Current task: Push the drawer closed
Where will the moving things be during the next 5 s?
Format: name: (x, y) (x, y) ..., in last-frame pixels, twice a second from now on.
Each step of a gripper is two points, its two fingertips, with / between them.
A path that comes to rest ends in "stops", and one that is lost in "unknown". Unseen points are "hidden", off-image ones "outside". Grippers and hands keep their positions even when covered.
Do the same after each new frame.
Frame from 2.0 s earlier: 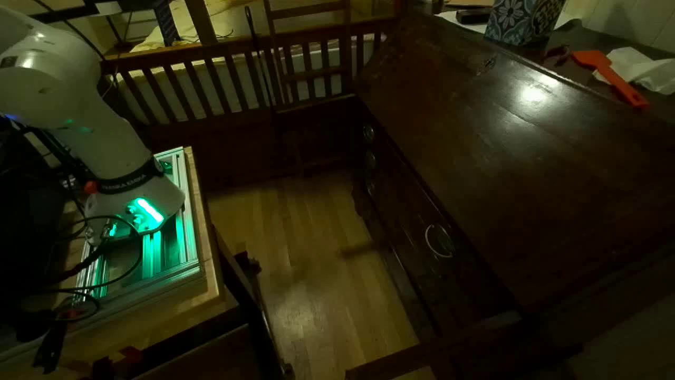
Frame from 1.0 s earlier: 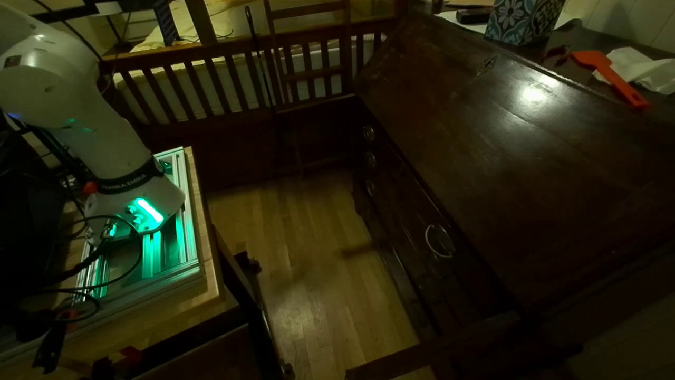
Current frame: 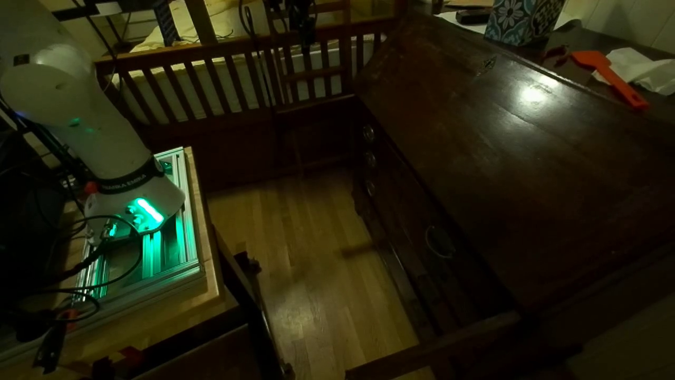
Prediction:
gripper: (306, 52)/(295, 31) (293, 65)/(282, 46) (292, 93)/(284, 74) (291, 108)/(286, 90) (296, 113)/(290, 98) (307, 100)/(302, 88) (308, 98)/(302, 84) (313, 106)/(308, 93) (310, 112)/(305, 99) (305, 113)/(302, 101) (304, 114)/(303, 105)

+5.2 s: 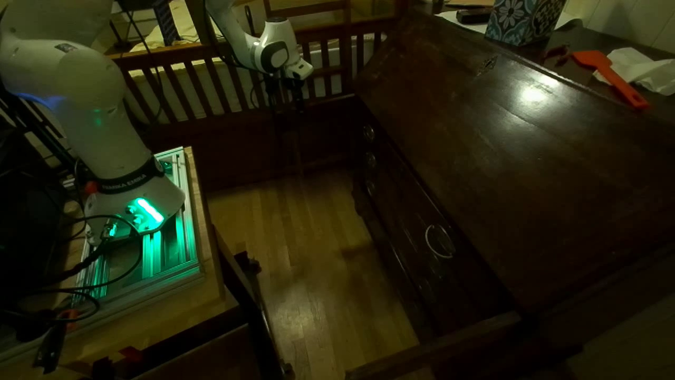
narrow dark wooden drawer: (315, 113) (315, 113) (315, 113) (315, 113) (315, 113) (316, 113) (320, 112) (325, 111) (331, 109) stops
gripper: (304, 115)/(303, 106) (303, 115)/(302, 108) (303, 114)/(302, 109) (304, 110)/(303, 107) (306, 108)/(305, 105) (308, 107)/(307, 104) (313, 106)/(311, 104) (324, 104)/(323, 102) (336, 102)/(334, 99) (348, 90)/(344, 85) (331, 87)/(323, 77)

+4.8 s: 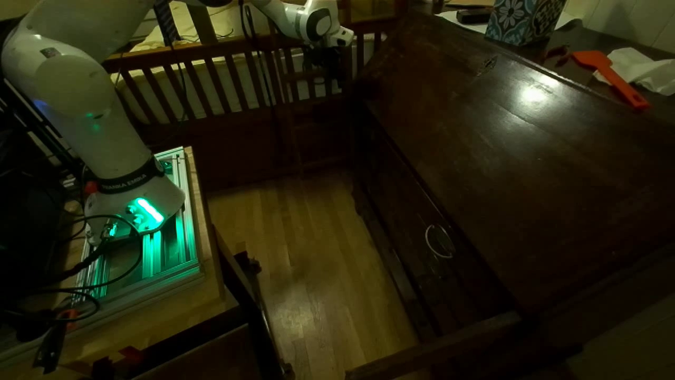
gripper: (341, 86)/(334, 77) (316, 92)/(310, 81) (298, 100)/(295, 92) (296, 106)/(295, 104) (299, 107)/(299, 107) (305, 110)/(305, 110) (309, 111)/(309, 111) (312, 110)/(312, 110) (316, 110)/(316, 110) (323, 108)/(323, 108) (334, 106)/(334, 106)

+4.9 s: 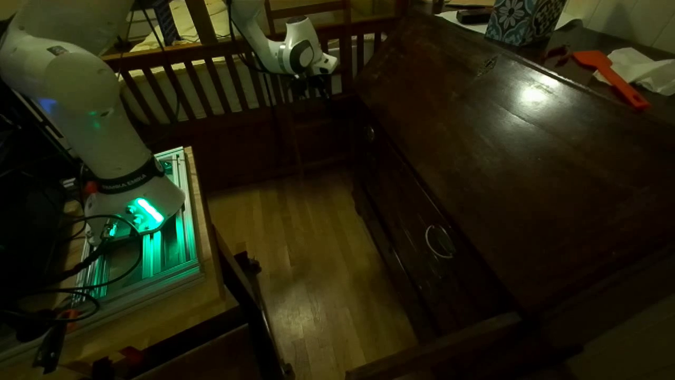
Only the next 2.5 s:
gripper: (331, 107)/(331, 107) (343, 105)/(343, 105) (353, 103)/(353, 103) (353, 106)/(353, 106) (325, 110)/(325, 109) (273, 104)/(271, 100)

